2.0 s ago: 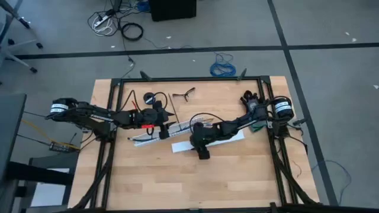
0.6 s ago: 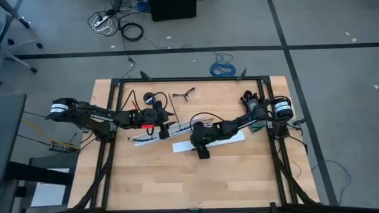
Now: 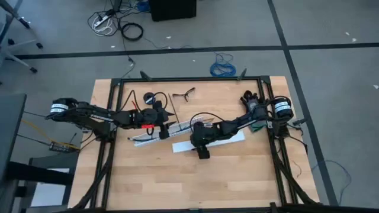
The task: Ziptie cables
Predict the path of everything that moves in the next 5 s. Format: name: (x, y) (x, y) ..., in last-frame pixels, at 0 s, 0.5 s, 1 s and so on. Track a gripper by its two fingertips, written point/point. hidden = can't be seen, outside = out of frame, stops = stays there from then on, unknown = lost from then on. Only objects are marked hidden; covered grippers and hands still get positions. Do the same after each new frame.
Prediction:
white plastic duct cover: (208, 141) (208, 141) (208, 142) (208, 142) (208, 142) (208, 143) (210, 141) (211, 138) (211, 135) (211, 133) (212, 132)
left gripper: (176, 122)/(175, 114) (176, 122)/(175, 114) (176, 122)/(175, 114) (176, 122)/(175, 114) (176, 122)/(175, 114) (176, 122)/(175, 114) (176, 123)/(175, 115) (173, 126)/(172, 118) (170, 129)/(168, 122) (169, 130)/(168, 125) (169, 130)/(168, 127)
right gripper: (192, 150)/(191, 140) (192, 150)/(191, 140) (192, 150)/(191, 141) (192, 150)/(191, 141) (192, 150)/(191, 141) (192, 151)/(191, 142) (194, 149)/(193, 139) (196, 146)/(195, 136) (196, 143)/(195, 133) (195, 140)/(195, 131) (196, 138)/(196, 129)

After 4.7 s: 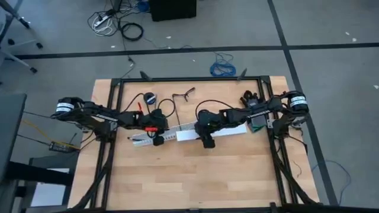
right gripper: (195, 139)/(195, 130) (197, 138)/(196, 128) (198, 137)/(198, 127) (200, 137)/(198, 127) (200, 137)/(199, 128) (201, 136)/(200, 128) (206, 136)/(206, 128) (212, 136)/(211, 127) (215, 135)/(214, 127) stops

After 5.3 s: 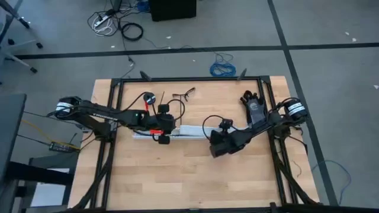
white plastic duct cover: (216, 131) (216, 130) (216, 130) (216, 130) (215, 130) (223, 130) (217, 131) (211, 131) (209, 130) (208, 130) (208, 121)
slotted wiring duct with cables: (169, 134) (169, 134) (170, 131) (171, 124) stops
black zip tie: (181, 114) (181, 114) (182, 112) (184, 106) stops
black zip tie: (159, 112) (159, 112) (160, 109) (163, 102) stops
left gripper: (173, 131)/(173, 129) (173, 131)/(173, 129) (172, 130)/(172, 128) (172, 129)/(172, 125) (172, 129)/(172, 123) (172, 127)/(172, 118) (174, 125)/(174, 118) (174, 126)/(174, 119) (176, 127)/(174, 120) (177, 126)/(174, 122) (177, 118)/(174, 116)
right gripper: (216, 135)/(216, 127) (216, 134)/(216, 126) (215, 134)/(216, 126) (215, 134)/(216, 126) (213, 134)/(214, 126) (216, 135)/(218, 125) (213, 135)/(217, 129) (209, 135)/(214, 129) (207, 134)/(212, 127) (207, 134)/(212, 126) (203, 126)/(205, 116)

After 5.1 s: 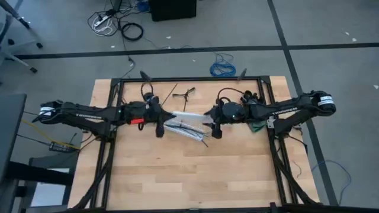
white plastic duct cover: (208, 119) (205, 102) (205, 103) (205, 104) (205, 105) (205, 105) (205, 105) (205, 105) (205, 106) (205, 106) (205, 109)
left gripper: (176, 117)/(174, 114) (175, 100)/(173, 98) (175, 101)/(173, 98) (176, 101)/(174, 99) (176, 102)/(174, 100) (176, 102)/(174, 100) (176, 102)/(174, 100) (176, 102)/(174, 100) (176, 102)/(175, 100) (176, 104)/(173, 100) (167, 97)/(165, 93)
right gripper: (202, 124)/(204, 114) (197, 108)/(200, 95) (194, 108)/(197, 95) (192, 109)/(194, 96) (189, 109)/(192, 96) (190, 108)/(192, 97) (190, 108)/(192, 97) (190, 108)/(192, 97) (190, 109)/(192, 98) stops

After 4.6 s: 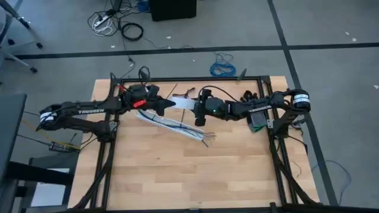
white plastic duct cover: (205, 106) (205, 110) (208, 121) (214, 136) (213, 139) (216, 139) (217, 139) (215, 139) (214, 138) (215, 136) (219, 141)
left gripper: (176, 104)/(172, 101) (165, 95)/(163, 92) (160, 98)/(159, 94) (168, 118)/(169, 114) (177, 124)/(178, 120) (180, 125)/(180, 122) (181, 126)/(182, 122) (181, 125)/(182, 122) (181, 125)/(182, 122) (181, 125)/(182, 122) (182, 128)/(184, 125)
right gripper: (191, 109)/(192, 98) (191, 112)/(193, 101) (192, 120)/(195, 109) (194, 133)/(198, 124) (193, 136)/(196, 127) (195, 137)/(198, 128) (196, 137)/(199, 127) (195, 137)/(198, 127) (194, 137)/(197, 127) (194, 134)/(197, 125) (197, 138)/(200, 129)

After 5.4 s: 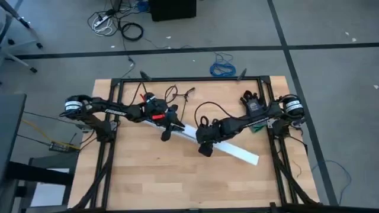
left gripper: (184, 130)/(185, 126) (187, 132)/(188, 128) (189, 134)/(190, 130) stops

